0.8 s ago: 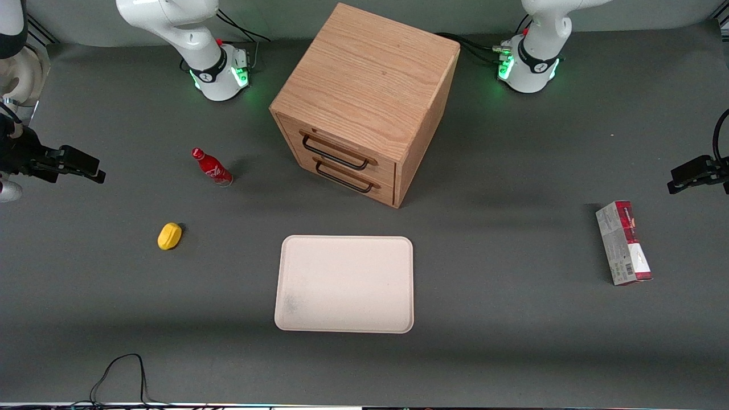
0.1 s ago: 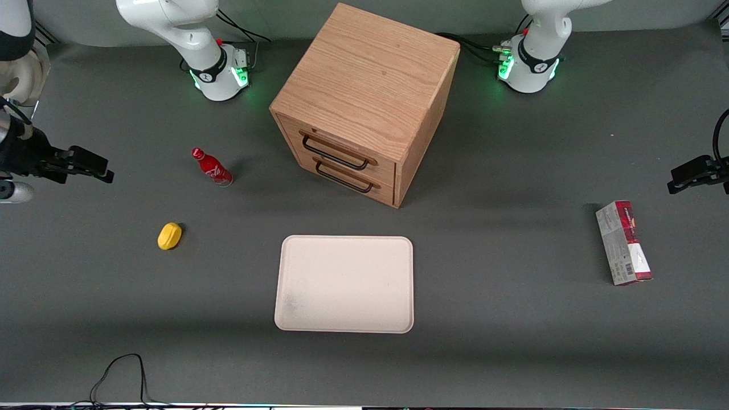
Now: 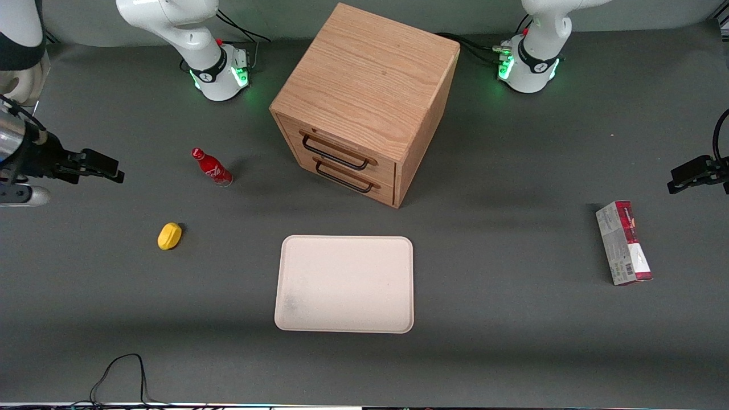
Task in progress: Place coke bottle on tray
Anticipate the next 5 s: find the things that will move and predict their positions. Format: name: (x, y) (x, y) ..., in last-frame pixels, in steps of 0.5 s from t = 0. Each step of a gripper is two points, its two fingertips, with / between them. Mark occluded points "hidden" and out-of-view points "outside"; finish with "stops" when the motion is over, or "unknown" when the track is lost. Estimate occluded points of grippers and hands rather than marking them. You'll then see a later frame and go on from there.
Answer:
red coke bottle: (213, 169) (213, 169) (213, 169) (213, 169) (213, 169) (213, 169) (213, 169) (198, 181) (182, 195) (166, 209) (207, 243)
gripper: (82, 180)/(123, 179) (139, 173)/(174, 169) (174, 170)/(206, 166) (185, 163)/(216, 158) (186, 159)/(216, 154) (190, 157)/(215, 153) (198, 156)/(208, 155) (182, 164)/(193, 162) (140, 163)/(153, 161) (127, 188)/(142, 185) (221, 240)/(235, 237)

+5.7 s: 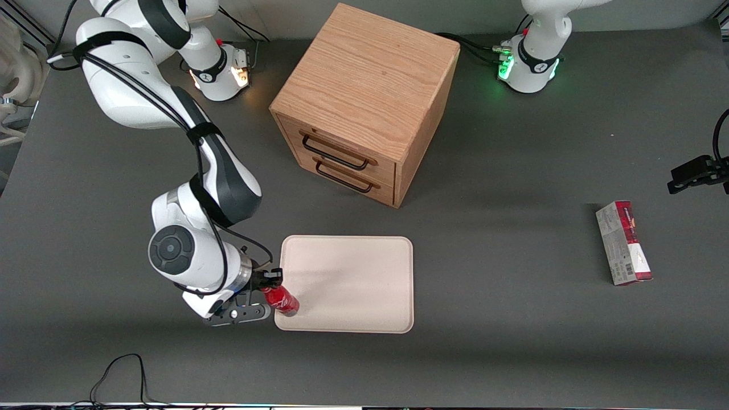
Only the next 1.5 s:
gripper: (263, 287)/(275, 285) (269, 287)/(281, 286) (257, 293)/(291, 290) (209, 286)/(248, 285)

